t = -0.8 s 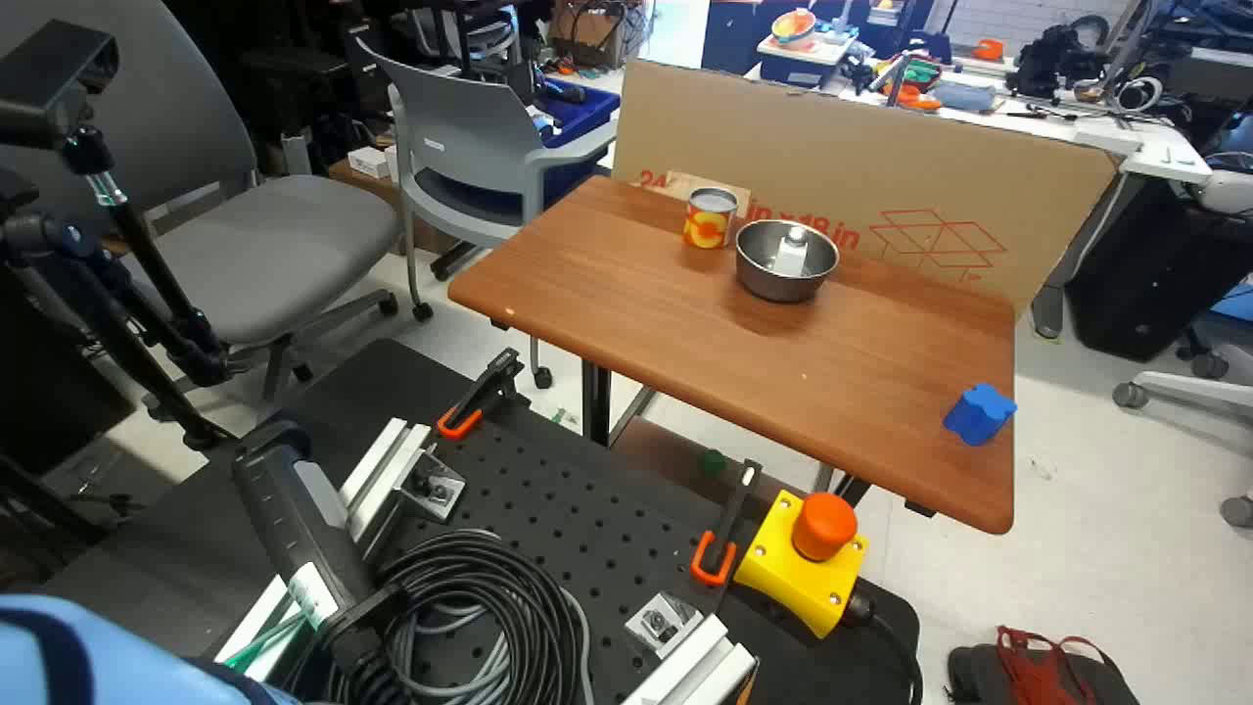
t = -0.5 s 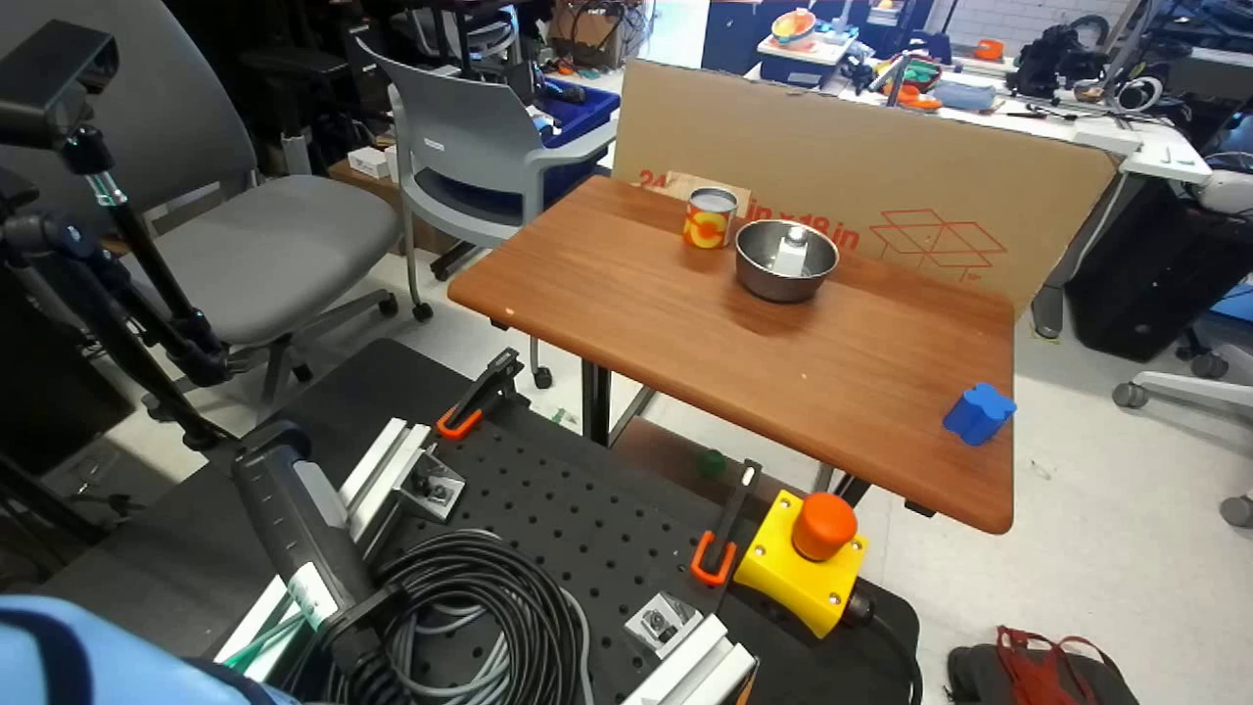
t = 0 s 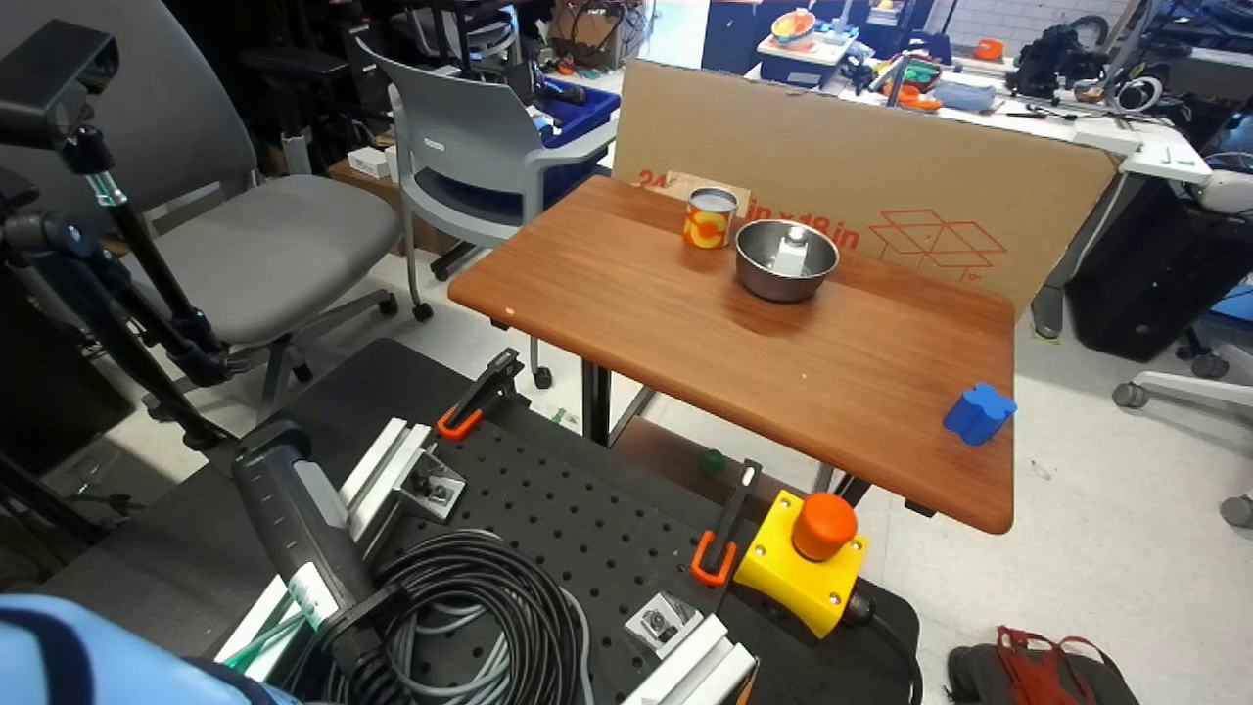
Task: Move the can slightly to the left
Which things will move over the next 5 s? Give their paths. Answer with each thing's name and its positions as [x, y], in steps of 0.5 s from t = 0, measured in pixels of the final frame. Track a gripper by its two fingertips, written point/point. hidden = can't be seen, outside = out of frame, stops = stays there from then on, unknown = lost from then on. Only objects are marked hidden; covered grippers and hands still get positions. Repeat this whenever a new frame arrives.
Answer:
orange-labeled can: [709, 217] [709, 217] [709, 217] [709, 217] [709, 217] [709, 217] [709, 217] [709, 217] [708, 217] [702, 216] [659, 212]
gripper: outside outside outside outside [904, 54]/[803, 63] [888, 112]/[799, 126] [868, 160]/[787, 175] [851, 184]/[774, 200] [840, 192]/[766, 208] [820, 198]/[750, 214] [745, 201]/[675, 209]

